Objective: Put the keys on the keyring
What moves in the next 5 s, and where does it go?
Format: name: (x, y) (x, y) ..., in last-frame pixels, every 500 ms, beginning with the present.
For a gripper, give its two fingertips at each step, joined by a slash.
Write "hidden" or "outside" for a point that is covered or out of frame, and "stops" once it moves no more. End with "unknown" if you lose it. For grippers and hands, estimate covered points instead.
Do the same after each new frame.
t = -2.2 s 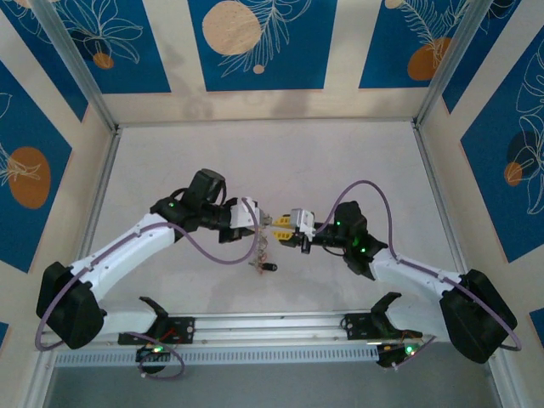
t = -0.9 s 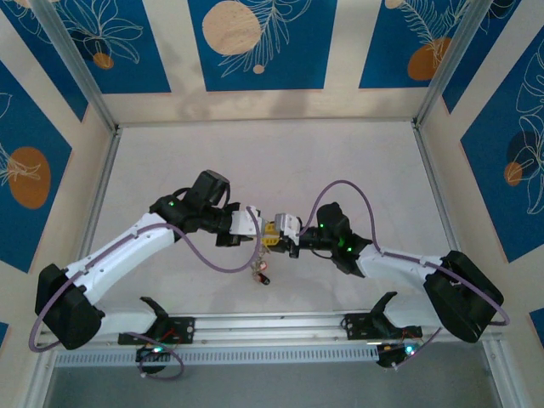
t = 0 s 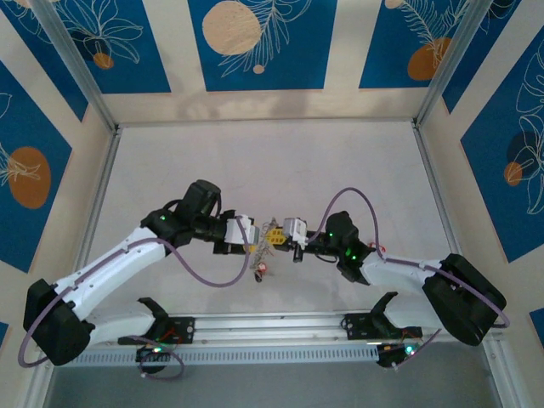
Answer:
metal disc with keyrings: (264, 244) (267, 239) (276, 230) (285, 219) (285, 219) (280, 228) (277, 231) (275, 233) (273, 238) (271, 241) (266, 233)
robot's left gripper: (257, 233)/(255, 246) (261, 230)/(260, 239) (263, 223)/(263, 236) (265, 218)/(267, 232) (274, 214)/(277, 226) (272, 210)/(273, 223) (273, 215)/(274, 227) (275, 224)/(275, 229) (275, 229)/(275, 229) (269, 226)/(269, 226) (262, 220)/(262, 220)
robot's right gripper: (266, 236)/(266, 235) (266, 236)/(266, 235) (276, 221)/(276, 220) (288, 208)/(288, 207) (300, 195)/(300, 195) (291, 209)/(291, 209) (281, 223)/(281, 222) (277, 227)/(277, 227) (276, 229)/(277, 224) (296, 210)/(309, 195) (361, 208)/(374, 226)

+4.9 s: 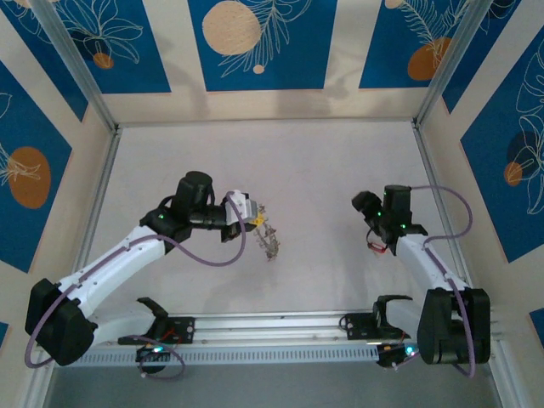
metal disc with keyrings: (266, 232) (265, 238) (259, 232) (250, 227) (250, 233) (257, 239) (260, 245) (263, 251) (265, 257) (267, 254) (269, 252)
key with red tag: (377, 248) (374, 248) (353, 244) hidden hidden (256, 231) hidden hidden hidden hidden (256, 231)
robot's left gripper: (262, 220)/(262, 220) (261, 224)/(261, 224) (258, 222)/(258, 222) (245, 215)/(245, 215) (243, 216)/(243, 216) (250, 220)/(250, 220) (260, 225)/(260, 225) (264, 237)/(264, 237) (265, 243)/(265, 243) (265, 242)/(265, 242) (267, 237)/(266, 244)
robot's right gripper: (357, 199)/(371, 214) (360, 221)/(375, 240) (329, 223)/(346, 238) (279, 217)/(294, 228) (238, 219)/(253, 227) (293, 189)/(304, 195) (282, 237)/(285, 218) (275, 245)/(275, 233) (267, 245)/(268, 235) (266, 243)/(267, 235) (268, 241)/(268, 240)

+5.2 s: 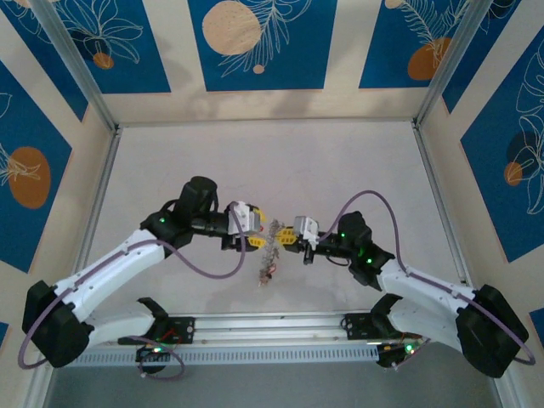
metal disc with keyrings: (270, 251) (288, 240) (301, 233) (302, 233) (302, 233) (301, 234) (299, 236) (291, 243) (285, 248) stops
key with red tag: (256, 231) (256, 231) (256, 231) (256, 231) (256, 231) (256, 229) (255, 227) (249, 234) (244, 241) stops
robot's left gripper: (265, 222)/(265, 241) (232, 188)/(257, 207) (242, 211)/(257, 218) (243, 227)/(256, 225) (244, 233)/(253, 231) (251, 235)/(252, 235) (250, 222)/(250, 222) (254, 222)/(254, 222) (235, 239)/(235, 239) (234, 232)/(240, 235) (226, 235)/(238, 238)
robot's right gripper: (277, 236)/(277, 235) (300, 223)/(300, 222) (307, 221)/(308, 220) (308, 221)/(308, 221) (308, 221)/(308, 220) (308, 220)/(308, 219) (303, 226)/(303, 226) (289, 237)/(290, 236) stops

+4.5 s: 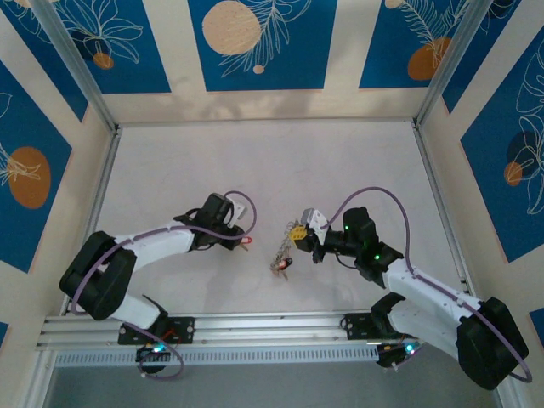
metal disc with keyrings: (285, 247) (286, 247) (286, 247) (286, 247) (286, 247) (284, 246) (276, 246) (266, 246) (266, 246) (264, 248) (264, 251)
key with red tag: (244, 242) (244, 242) (244, 242) (244, 242) (241, 241) (237, 232) (239, 224) (248, 230) (256, 234) (256, 236) (256, 241)
robot's left gripper: (234, 232)/(240, 235) (226, 235)/(238, 238) (232, 240)/(240, 240) (235, 242)/(238, 242) (233, 243)/(233, 243) (235, 225)/(235, 225) (246, 221)/(246, 221) (256, 225)/(256, 225) (261, 232)/(261, 232) (261, 239)/(261, 239) (258, 240)/(258, 240)
robot's right gripper: (290, 235)/(290, 235) (290, 235)/(291, 234) (291, 234)/(291, 234) (292, 233)/(292, 233) (292, 233)/(292, 233) (291, 235)/(291, 235) (279, 233)/(279, 232) (268, 235)/(269, 234) (266, 235)/(267, 235) stops

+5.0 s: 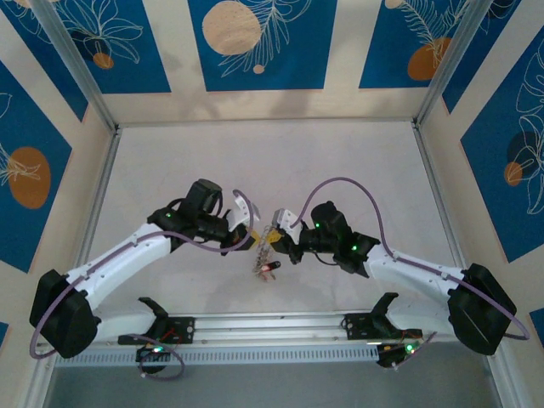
key with red tag: (256, 241) (257, 241) (257, 241) (258, 241) (259, 242) (261, 244) (263, 250) (263, 250) (261, 246) stops
robot's left gripper: (258, 240)/(258, 240) (258, 240)/(258, 240) (258, 240)/(258, 240) (258, 238)/(258, 238) (258, 237)/(258, 237) (258, 236)/(258, 236) (257, 234)/(257, 234) (258, 236)/(258, 236) (259, 238)/(260, 239) (252, 230)/(256, 240) (248, 230)/(251, 244)

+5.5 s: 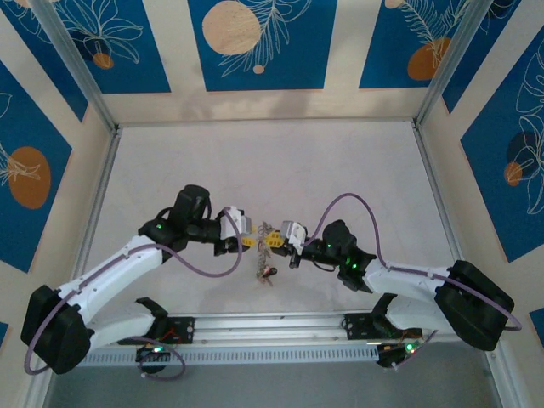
metal disc with keyrings: (264, 250) (262, 252) (262, 253) (261, 252) (259, 252) (259, 255) (259, 256) (261, 255) (260, 254) (258, 257) (258, 259)
key with red tag: (263, 246) (262, 247) (261, 249) (260, 250) (258, 252) (258, 260) (259, 265) (260, 268) (259, 266) (255, 265) (252, 264)
robot's left gripper: (255, 232)/(255, 242) (257, 236)/(257, 244) (257, 241)/(257, 244) (257, 245)/(257, 245) (252, 240)/(252, 240) (254, 246)/(254, 246) (256, 246)/(256, 247) (254, 248)/(253, 257) (255, 248)/(255, 255) stops
robot's right gripper: (265, 239)/(265, 238) (264, 241)/(264, 240) (263, 242)/(263, 241) (262, 243)/(263, 242) (264, 243)/(266, 235) (262, 250)/(263, 243) (260, 247)/(260, 246) (262, 247)/(262, 247) (260, 247)/(260, 246) (258, 252)/(258, 251) (257, 254)/(257, 253)

